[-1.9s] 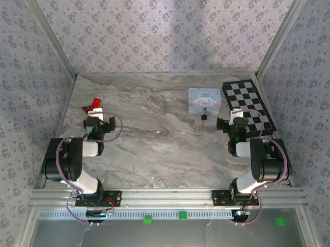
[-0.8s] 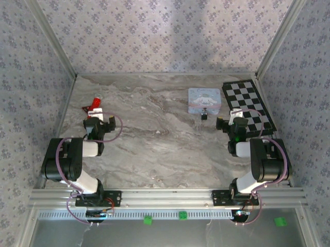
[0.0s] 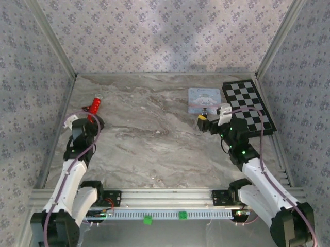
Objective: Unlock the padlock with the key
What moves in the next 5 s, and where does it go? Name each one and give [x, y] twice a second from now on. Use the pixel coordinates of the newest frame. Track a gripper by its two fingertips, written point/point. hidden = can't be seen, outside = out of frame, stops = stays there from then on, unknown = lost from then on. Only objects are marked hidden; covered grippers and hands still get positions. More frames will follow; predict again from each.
robot's left gripper: [81, 131]/[96, 118] [115, 140]/[131, 136] [111, 133]/[128, 131] [103, 136]/[121, 133] [103, 137]/[121, 133] [103, 137]/[121, 134] [103, 137]/[121, 134] [104, 138]/[122, 134] [109, 138]/[126, 135] [130, 136]/[143, 134] [143, 135]/[152, 136]
robot's right gripper: [200, 116]/[218, 110] [185, 136]/[201, 132] [160, 175]/[171, 163] [158, 181]/[164, 173] [158, 184]/[161, 178] [160, 181]/[162, 179] [160, 179]/[160, 178] [160, 176]/[160, 176] [165, 159]/[165, 159] [170, 146]/[170, 145] [162, 142]/[162, 142]

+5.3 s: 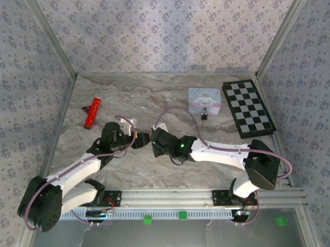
small silver key: hidden hidden hidden hidden [148, 135] [147, 128] [155, 123] [160, 122] [164, 122] stops
robot's left gripper: [145, 135]/[151, 136] [147, 134]/[150, 135] [148, 134]/[149, 135] [149, 135]/[149, 135] [145, 132]/[145, 132] [145, 127]/[145, 126] [153, 123]/[153, 123] [160, 121]/[160, 121] [163, 120]/[163, 120] stops
robot's right gripper: [157, 143]/[157, 143] [153, 142]/[153, 142] [152, 141]/[153, 141] [152, 141]/[153, 141] [156, 140]/[162, 138] [161, 134]/[167, 134] [161, 127]/[165, 127] [162, 126]/[165, 125] [165, 123]/[167, 123] stops

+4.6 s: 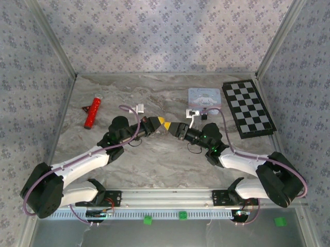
small silver key: [165, 121] [165, 121] [165, 122] [168, 124] [187, 123] [212, 136] [221, 139] [229, 142] stops
robot's left gripper: [164, 120]/[164, 120] [164, 120]/[164, 120] [164, 120]/[164, 120] [161, 121]/[163, 119] [128, 116]/[137, 112] [163, 126]/[174, 126] [196, 122]/[206, 125] [198, 117]/[209, 119] [200, 115]/[209, 116] [200, 115]/[207, 114] [200, 115]/[203, 114]
robot's right gripper: [165, 124]/[166, 124] [166, 124]/[166, 124] [166, 124]/[167, 124] [168, 125]/[168, 125] [189, 126]/[189, 126] [214, 138]/[214, 138] [230, 144]/[230, 144] [231, 145]/[231, 145] [229, 145]/[229, 145] stops

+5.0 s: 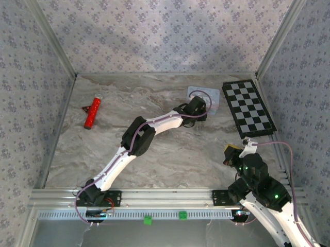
small silver key: [227, 143] [221, 144] [205, 140] [193, 140] [187, 143] [185, 143] [182, 144] [178, 147] [175, 149] [172, 151] [172, 150]
light blue tin box: [203, 100] [184, 103] [157, 112] [150, 121] [149, 125] [148, 126] [148, 127] [152, 127] [154, 130] [156, 129] [156, 125]
robot's left gripper: [201, 115]/[203, 114] [181, 117]/[183, 117] [156, 127]/[158, 126] [153, 137]/[155, 137] [151, 142]/[154, 141] [149, 144]/[153, 143] [151, 144]/[153, 144] [155, 140]/[157, 140] [158, 148]/[159, 148] [163, 147]/[164, 147] [163, 145]/[164, 144]
robot's right gripper: [227, 145]/[227, 146] [221, 146]/[221, 146] [204, 142]/[204, 142] [194, 143]/[194, 143] [188, 145]/[188, 145] [186, 145]/[186, 145] [184, 145]/[184, 145] [180, 148]/[180, 148] [177, 150]/[177, 150] [174, 153]/[174, 153] [171, 153]/[171, 153]

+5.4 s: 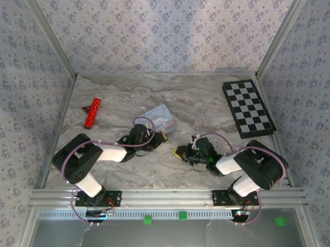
small silver key: [172, 150] [170, 147] [170, 145] [170, 143] [170, 142] [169, 140] [169, 139] [169, 139] [168, 137] [168, 136] [167, 135]
robot's left gripper: [165, 140]/[165, 139] [165, 139]/[166, 138] [165, 139]/[166, 138] [166, 139]/[166, 138] [166, 138]/[167, 137] [166, 138]/[167, 137] [165, 137]/[166, 136] [165, 137]/[166, 136] [164, 135]/[165, 134] stops
robot's right gripper: [174, 151]/[174, 151] [173, 147]/[173, 147] [172, 146]/[172, 146] [172, 145]/[172, 145] [172, 143]/[172, 143] [172, 142]/[172, 142] [171, 141]/[171, 141] [171, 140]/[171, 141] [170, 139]/[170, 139] stops

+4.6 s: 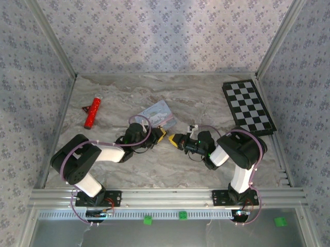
small silver key: [168, 136] [167, 134] [167, 134] [166, 134] [166, 133] [166, 132] [167, 129] stops
small black padlock: [164, 130] [163, 129] [163, 129] [163, 128] [163, 128] [163, 127] [163, 124] stops
robot's left gripper: [164, 134]/[165, 133] [164, 133]/[164, 132] [163, 132]/[164, 131] [163, 132]/[164, 131] [163, 132]/[164, 131] [164, 128]/[164, 127] [164, 128]/[164, 127] [163, 124]/[163, 123] [162, 123]/[163, 122] [164, 127]/[165, 126] [165, 127]/[165, 126]
robot's right gripper: [170, 138]/[170, 138] [169, 136]/[169, 136] [169, 136]/[169, 136] [168, 136]/[168, 136] [168, 135]/[168, 135] [168, 131]/[168, 131] [169, 130]/[169, 130] [167, 127]/[167, 127] [167, 126]/[167, 126] [169, 130]/[169, 130] [169, 129]/[169, 129]

